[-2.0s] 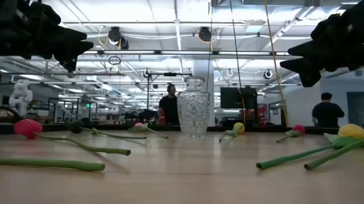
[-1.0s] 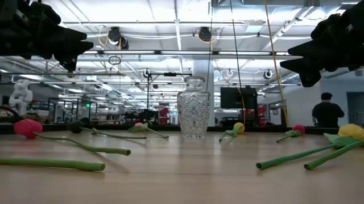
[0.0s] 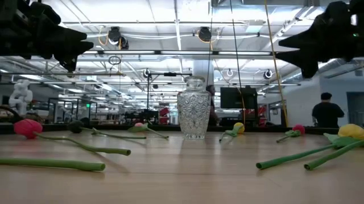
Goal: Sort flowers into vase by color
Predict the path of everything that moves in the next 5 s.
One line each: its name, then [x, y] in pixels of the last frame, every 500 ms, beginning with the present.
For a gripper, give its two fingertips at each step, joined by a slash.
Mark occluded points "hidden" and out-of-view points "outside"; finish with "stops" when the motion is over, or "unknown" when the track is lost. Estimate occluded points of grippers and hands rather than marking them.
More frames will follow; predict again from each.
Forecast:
yellow flower with green stem: [234, 131] [234, 131] [234, 131] [234, 131] [236, 130] [231, 92] [259, 25] hidden hidden hidden hidden
robot's right gripper: [276, 45]/[274, 56] [237, 47]/[243, 53] [226, 83]/[238, 88] [225, 120]/[238, 124] [232, 137]/[241, 138] [224, 98]/[225, 98] [255, 25]/[255, 25] outside outside outside outside

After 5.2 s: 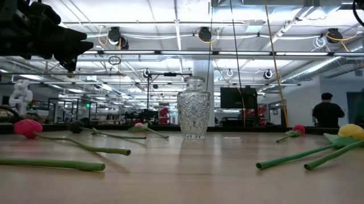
robot's left gripper: [93, 45]/[86, 37] [93, 45]/[86, 37] [93, 45]/[86, 37] [93, 45]/[86, 37] [93, 45]/[86, 37] [93, 45]/[86, 37] [93, 45]/[86, 37] [91, 22]/[84, 10] [98, 30]/[96, 18] [109, 78]/[115, 69] [118, 95]/[128, 89]
robot's right gripper: outside outside outside outside outside outside outside outside outside [279, 17]/[281, 21] [291, 29]/[292, 32]

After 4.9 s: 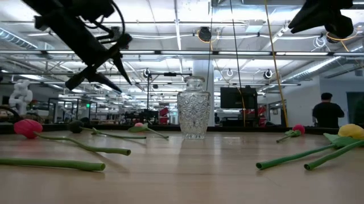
black flower with green stem: [98, 131] [98, 131] [96, 131] [92, 130] [123, 91] [159, 51] [187, 28] [208, 10] [203, 16] [198, 22] [194, 28]
robot's left gripper: [122, 92]/[131, 85] [103, 114]/[115, 111] [91, 137]/[105, 136] [94, 140]/[95, 140] [133, 98]/[133, 98] [172, 19]/[172, 19] outside outside outside outside [196, 10]/[196, 10]
robot's right gripper: [290, 29]/[292, 33] [292, 27]/[293, 30] [296, 29]/[297, 32] [296, 29]/[297, 32] [296, 30]/[297, 33] [297, 30]/[297, 33] [296, 30]/[297, 34] [297, 31]/[298, 34] stops

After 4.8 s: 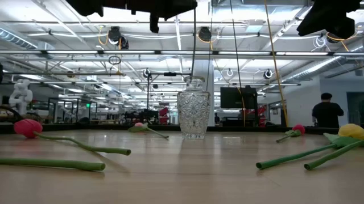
black flower with green stem: [195, 25] [193, 31] [195, 40] [185, 50] [180, 56] stops
light pink flower with green stem: [144, 129] [144, 129] [144, 129] [144, 129] [144, 129] [144, 129] [144, 129] [144, 128] [145, 126] [144, 49] hidden
robot's left gripper: [195, 4]/[195, 4] [195, 14]/[197, 11] [194, 27]/[196, 24] [188, 48]/[194, 37] [162, 62]/[166, 53] [126, 84]/[142, 77] [135, 109]/[152, 102] [138, 131]/[155, 125] [145, 125]/[146, 125] [145, 45]/[146, 45] outside
robot's right gripper: [299, 32]/[300, 35] [299, 32]/[300, 35] [299, 32]/[300, 35] [296, 32]/[298, 35] [294, 32]/[295, 35] [291, 31]/[293, 34] [291, 31]/[293, 35] [293, 32]/[295, 35] [293, 33]/[295, 36] [292, 32]/[294, 35] [289, 29]/[291, 32]

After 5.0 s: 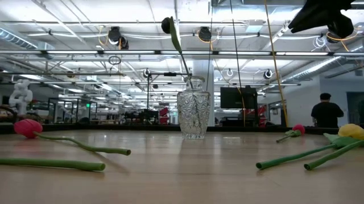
robot's right gripper: [289, 29]/[291, 32] [278, 6]/[279, 10] outside outside outside outside outside outside outside outside outside

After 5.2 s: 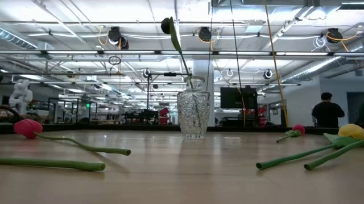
robot's left gripper: outside outside outside outside outside outside outside outside [125, 15]/[123, 6] [124, 15]/[122, 6] [121, 20]/[118, 12]
robot's right gripper: outside outside outside outside outside outside outside [346, 33]/[349, 35] [302, 46]/[302, 46] [279, 70]/[280, 71] [290, 90]/[300, 89]

